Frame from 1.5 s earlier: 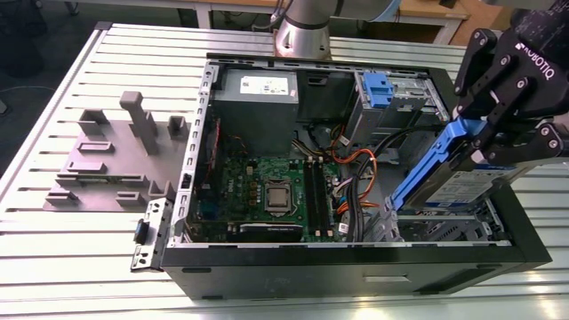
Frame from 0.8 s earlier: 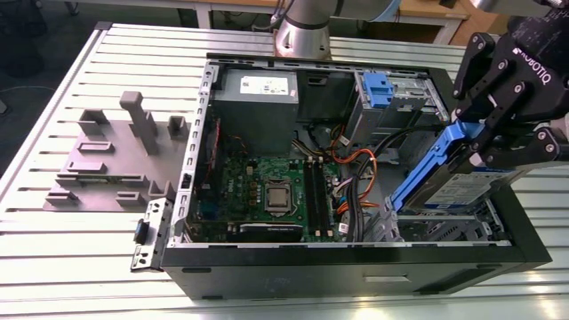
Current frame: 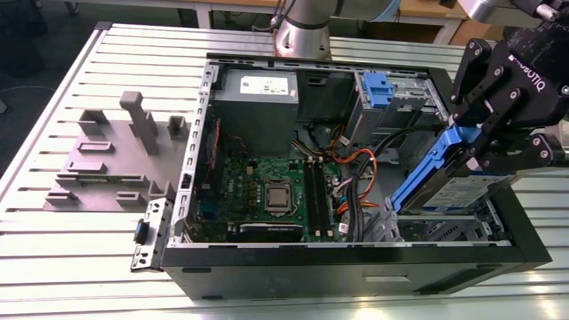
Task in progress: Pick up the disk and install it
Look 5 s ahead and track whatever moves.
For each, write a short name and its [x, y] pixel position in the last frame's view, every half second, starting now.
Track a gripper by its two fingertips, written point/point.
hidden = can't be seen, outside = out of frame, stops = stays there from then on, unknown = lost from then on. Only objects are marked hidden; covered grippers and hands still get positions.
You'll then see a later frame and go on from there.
hard disk in blue caddy: [455, 179] [451, 184] [447, 189] [441, 196] [429, 212] stops
gripper: [447, 148]/[456, 170] [447, 148]/[456, 170] [447, 149]/[456, 171] [446, 146]/[458, 173] [442, 147]/[455, 180] [439, 156]/[449, 181] [438, 170]/[440, 177] [435, 177]/[435, 178] [431, 182]/[431, 182] [428, 186]/[428, 186] [425, 189]/[425, 190]

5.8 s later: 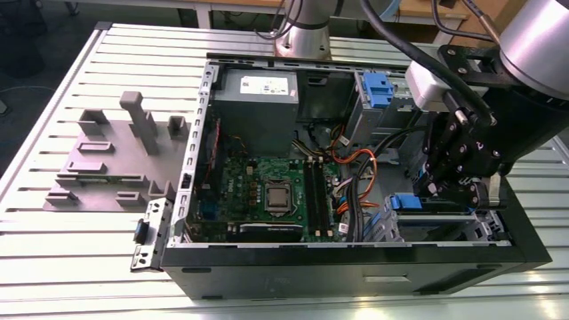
gripper: [423, 190]/[423, 191] [420, 190]/[421, 191] [422, 190]/[422, 191] [423, 191]/[423, 191] [423, 191]/[424, 191] [428, 191]/[428, 191] [437, 191]/[437, 191] [441, 191]/[441, 191] [443, 188]/[443, 189] [445, 187]/[445, 187] [450, 186]/[450, 186]

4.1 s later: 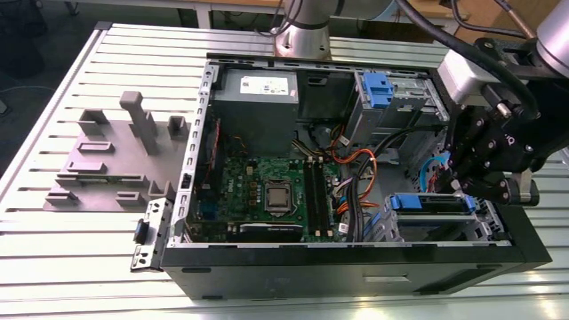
gripper: [444, 187]/[444, 188] [446, 187]/[446, 187] [451, 186]/[451, 186] [459, 184]/[459, 184] [465, 181]/[465, 181] [465, 176]/[466, 176] [464, 172]/[464, 172] [464, 171]/[464, 172] [464, 171]/[464, 172] [463, 169]/[463, 170] [464, 163]/[464, 163]

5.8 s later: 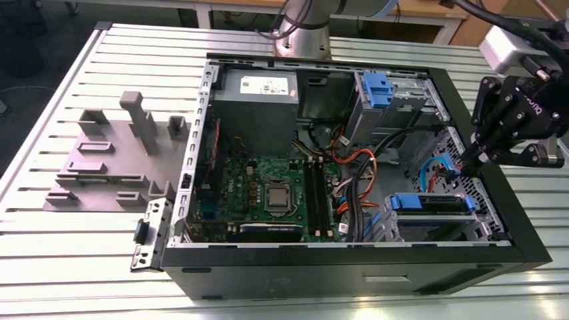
gripper: [470, 161]/[471, 162] [468, 159]/[470, 164] [467, 158]/[472, 167] [469, 160]/[474, 169] [468, 162]/[473, 171] [466, 165]/[471, 173] [466, 167]/[470, 174] [467, 168]/[469, 172] [464, 168]/[466, 172] [464, 171]/[466, 175] [467, 177]/[469, 181]

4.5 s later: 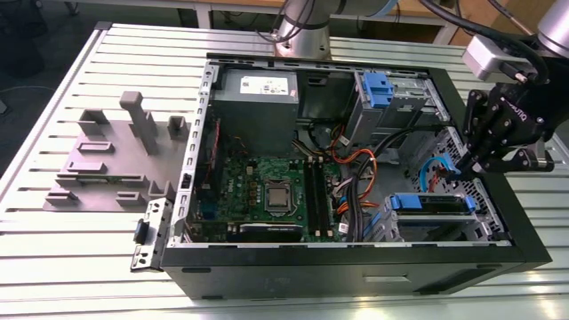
gripper: [464, 171]/[466, 175] [467, 177]/[469, 181] [466, 182]/[469, 186] [463, 185]/[465, 189] [458, 188]/[461, 192] [454, 190]/[456, 194] [451, 191]/[454, 195] stops

